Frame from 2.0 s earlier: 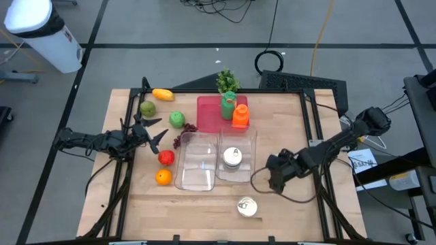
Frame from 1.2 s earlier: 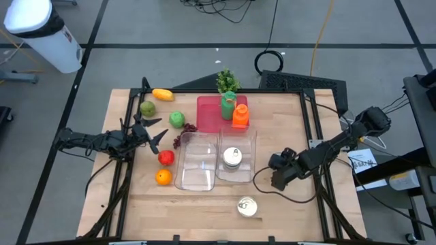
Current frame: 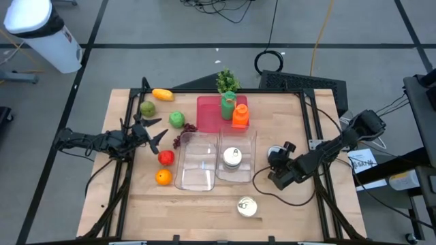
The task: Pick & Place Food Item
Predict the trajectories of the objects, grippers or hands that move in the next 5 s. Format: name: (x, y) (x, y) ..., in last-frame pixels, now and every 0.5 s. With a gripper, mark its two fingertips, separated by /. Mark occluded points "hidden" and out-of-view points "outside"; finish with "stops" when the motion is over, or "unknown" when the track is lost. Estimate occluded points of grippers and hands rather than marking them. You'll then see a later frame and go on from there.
small silver can with red label: (275, 154) (275, 150) (272, 151) (271, 151) (271, 151) (271, 151) (271, 151) (270, 143) (264, 153) (262, 157) (262, 157)
robot's right gripper: (277, 159)/(280, 153) (276, 154)/(278, 151) (271, 152)/(271, 152) (275, 144)/(275, 144) (285, 145)/(291, 141) (282, 143)/(290, 137) (274, 144)/(280, 137) (274, 134)/(282, 129) (268, 160)/(272, 155) (265, 153)/(268, 143) (266, 151)/(269, 141)

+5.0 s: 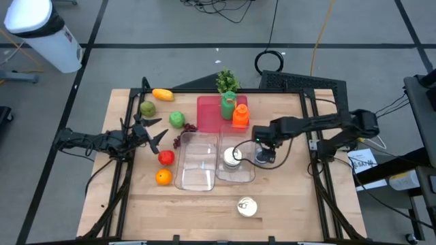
small silver can with red label: (262, 157) (263, 155) (264, 152) (269, 145) (273, 142) (271, 154) (270, 162) (266, 163) (263, 164) (263, 163) (265, 157)
robot's right gripper: (266, 151)/(269, 141) (261, 148)/(264, 138) (269, 142)/(272, 132) (280, 139)/(285, 129) (278, 141)/(283, 132) (272, 151)/(276, 143) (273, 157)/(277, 150) (273, 156)/(278, 149) (271, 151)/(276, 144) (267, 149)/(271, 141) (266, 157)/(269, 149)

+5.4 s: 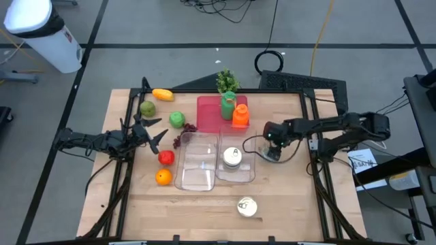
small silver can with red label: (266, 152) (260, 140) (258, 136) (259, 136) (259, 138) (254, 142) (244, 146) (234, 151) (229, 154) stops
robot's right gripper: (272, 148)/(276, 138) (275, 143)/(280, 135) (260, 146)/(266, 138) (254, 145)/(261, 138) (256, 144)/(261, 139) (264, 140)/(268, 135) (250, 155)/(252, 148) (232, 157)/(233, 151) (231, 165)/(231, 152) stops

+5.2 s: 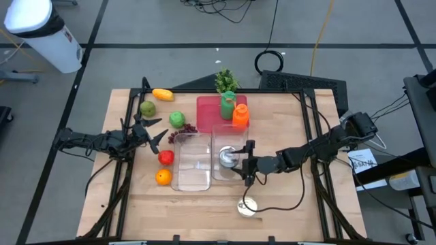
small silver can with red label: (229, 157) (230, 156) (231, 155) (232, 154) (229, 170) stops
can with white pull-tab lid: (228, 159) (226, 156) (224, 153) stops
robot's right gripper: (229, 168)/(230, 153) (230, 167)/(231, 152) (229, 159)/(232, 145) (226, 157)/(228, 143) (227, 159)/(229, 145) (242, 199)/(238, 183) (254, 224)/(249, 209) (252, 217)/(251, 213) (250, 213)/(250, 213) (251, 211)/(251, 211) (251, 205)/(251, 203)

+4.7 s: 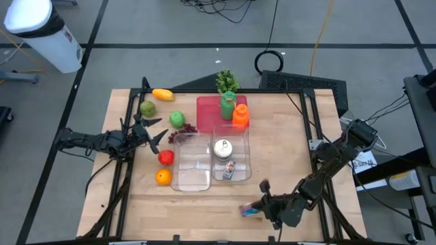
blue-labelled can with pull tab: (249, 210) (250, 209) (245, 209) (238, 209) (236, 209) (234, 210) (237, 208) (245, 212) (236, 190) (224, 148) (223, 143)
robot's right gripper: (252, 209)/(252, 209) (255, 216)/(252, 207) (257, 216)/(252, 199) (248, 216)/(244, 202) (245, 217)/(241, 203) (242, 214)/(238, 200) (243, 217)/(238, 202) (245, 218)/(241, 210) (242, 210)/(238, 201) (220, 151)/(219, 144) (221, 152)/(219, 141)

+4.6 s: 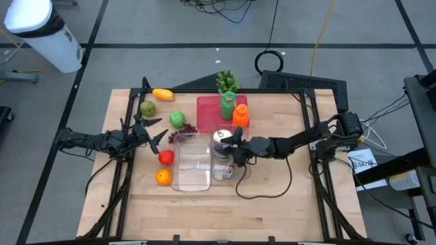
robot's left gripper: (162, 119)/(169, 129) (162, 119)/(169, 129) (162, 119)/(169, 129) (162, 119)/(169, 129) (160, 115)/(167, 126) (161, 116)/(166, 126) (161, 117)/(166, 126) (162, 120)/(168, 128) (153, 108)/(161, 112) (158, 93)/(169, 96) (165, 82)/(174, 87)
robot's right gripper: (220, 148)/(219, 141) (221, 153)/(219, 140) (221, 160)/(219, 145) (239, 166)/(242, 146) (262, 156)/(262, 138) (266, 152)/(266, 136) (267, 149)/(266, 134) (274, 139)/(274, 124) stops

